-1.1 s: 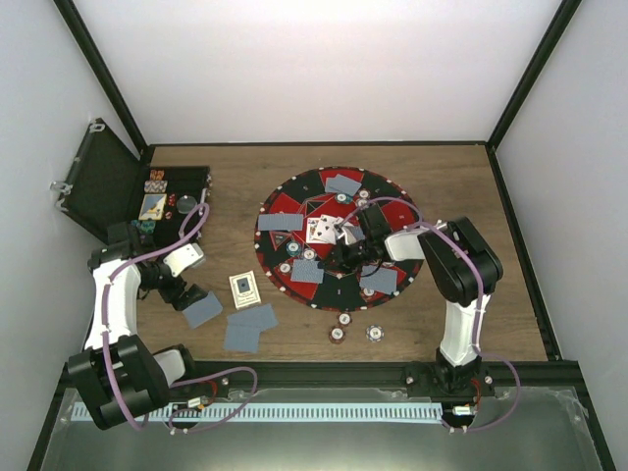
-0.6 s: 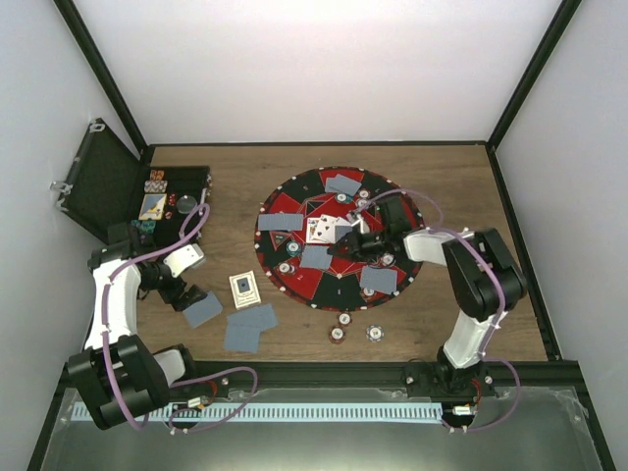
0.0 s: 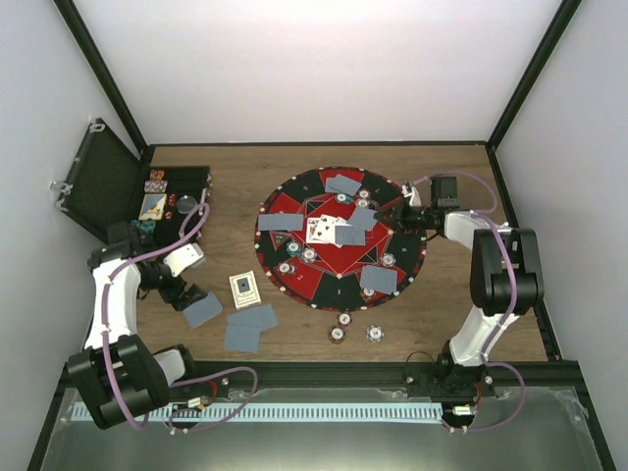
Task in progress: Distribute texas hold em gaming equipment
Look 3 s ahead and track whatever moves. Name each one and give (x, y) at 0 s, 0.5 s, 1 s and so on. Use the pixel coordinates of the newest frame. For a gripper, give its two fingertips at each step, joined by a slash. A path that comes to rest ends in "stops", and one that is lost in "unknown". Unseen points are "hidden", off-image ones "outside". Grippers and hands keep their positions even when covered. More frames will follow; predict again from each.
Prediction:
blue-backed playing card: (362, 219) (366, 229) stops
robot's left gripper: (187, 266)/(205, 295) (176, 240)/(204, 262) (171, 232)/(204, 240) (182, 223)/(214, 229) (182, 225)/(218, 227) (174, 212)/(210, 211) (174, 213)/(210, 211)
robot's right gripper: (374, 217)/(375, 217) (377, 227)/(384, 234) (400, 216)/(429, 233) (435, 213)/(468, 230) (432, 202)/(467, 214) (430, 217)/(466, 226) (423, 212)/(459, 219)

